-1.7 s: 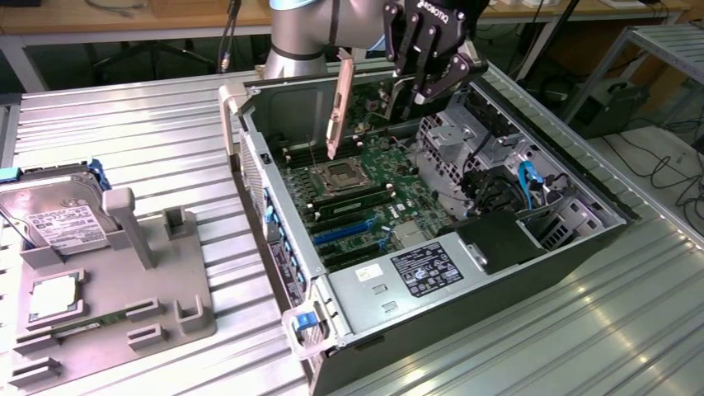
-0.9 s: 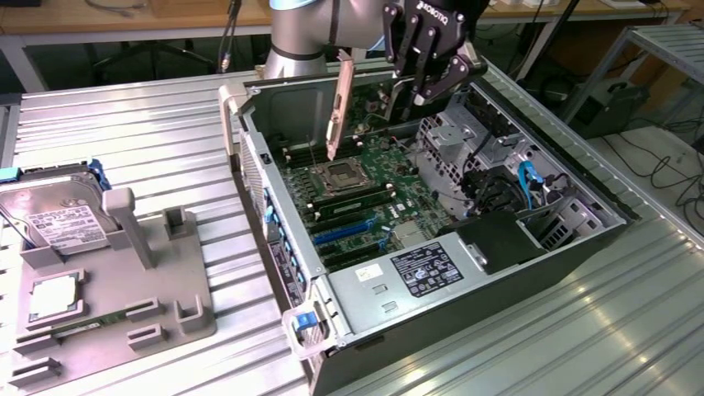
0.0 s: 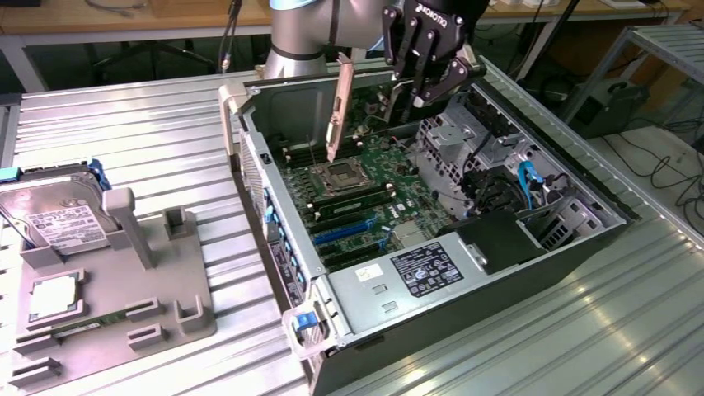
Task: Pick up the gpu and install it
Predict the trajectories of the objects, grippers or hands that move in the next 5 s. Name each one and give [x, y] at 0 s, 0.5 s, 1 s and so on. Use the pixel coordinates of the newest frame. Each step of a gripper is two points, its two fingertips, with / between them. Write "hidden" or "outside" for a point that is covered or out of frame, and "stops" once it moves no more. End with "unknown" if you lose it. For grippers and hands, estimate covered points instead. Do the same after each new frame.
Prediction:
green graphics card: [400, 102] [399, 104] [399, 107] [398, 110] [397, 112] stops

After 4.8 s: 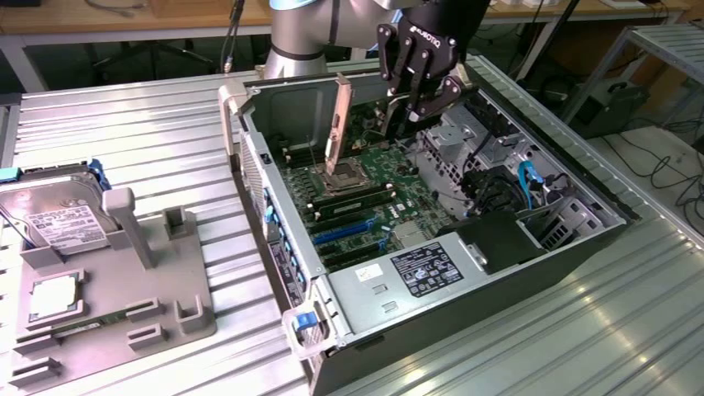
green graphics card: [396, 117] [396, 117] [396, 117] [396, 118] [395, 119] [395, 120] [394, 122] [393, 124] [392, 126] [391, 128] [386, 133]
gripper: [394, 125]/[404, 134] [394, 125]/[404, 135] [394, 126]/[403, 135] [394, 127]/[403, 136] [394, 127]/[403, 137] [393, 128]/[403, 138] [393, 129]/[403, 139] [393, 130]/[402, 140] [392, 132]/[402, 141] [391, 135]/[400, 145] [389, 140]/[397, 150]

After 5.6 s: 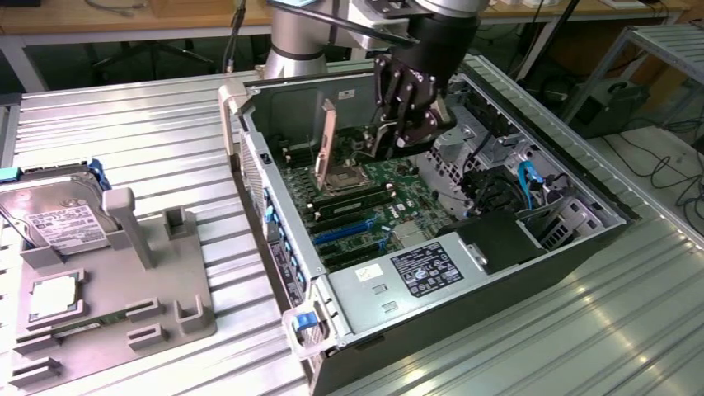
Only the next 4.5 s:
green graphics card: [381, 137] [377, 139] [374, 140] [372, 144] [370, 148] [369, 152] [367, 155] [366, 157] stops
gripper: [387, 147]/[394, 157] [386, 147]/[392, 156] [380, 148]/[387, 157] [377, 150]/[384, 160] [375, 154]/[381, 164] [375, 157]/[381, 167] [375, 160]/[381, 170] [375, 160]/[381, 170] [374, 162]/[380, 172] [372, 167]/[378, 176]

